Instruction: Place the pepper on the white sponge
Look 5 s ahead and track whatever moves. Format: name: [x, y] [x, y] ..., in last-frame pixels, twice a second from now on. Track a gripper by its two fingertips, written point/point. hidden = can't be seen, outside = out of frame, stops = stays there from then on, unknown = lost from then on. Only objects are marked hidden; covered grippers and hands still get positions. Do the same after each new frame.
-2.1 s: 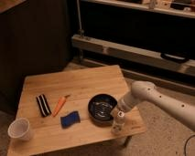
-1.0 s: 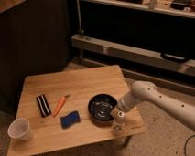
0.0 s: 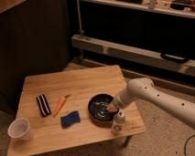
robot's right gripper: [109, 107]/[107, 111] [95, 91]/[93, 96] [92, 88]/[90, 93] [109, 89]/[108, 94] [116, 89]/[116, 95] [116, 89]/[116, 95] [111, 79]/[111, 85] [99, 74]/[100, 76] [97, 69]/[101, 81] stops

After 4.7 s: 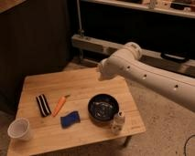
robot's right gripper: [98, 69]/[101, 81] [98, 69]/[101, 81] [98, 69]/[101, 81] [98, 69]/[101, 81] [96, 65]/[94, 76] [96, 65]/[87, 73] [95, 66]/[86, 72] [94, 68]/[84, 70] [91, 71]/[82, 71] [92, 71]/[82, 71] [88, 78]/[77, 77]

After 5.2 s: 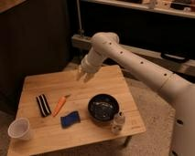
robot's right gripper: [84, 85]/[72, 82] [71, 93]/[59, 90] [68, 91]/[52, 89] [73, 94]/[52, 90] [68, 95]/[47, 93] [67, 100]/[47, 98] [67, 102]/[48, 100] [66, 102]/[52, 100] [67, 102]/[52, 101] [64, 103]/[52, 102] [63, 103]/[53, 103]

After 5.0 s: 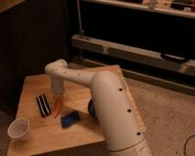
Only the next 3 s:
orange toy carrot: [59, 106] [57, 106] [61, 100] [65, 110] [68, 118] [68, 120] [68, 121]
robot's right gripper: [63, 103]/[53, 103] [62, 103]/[52, 103] [67, 98]/[56, 98] [70, 107]/[59, 109] [72, 112]/[61, 114] [73, 115]/[62, 117] [73, 115]/[59, 118]

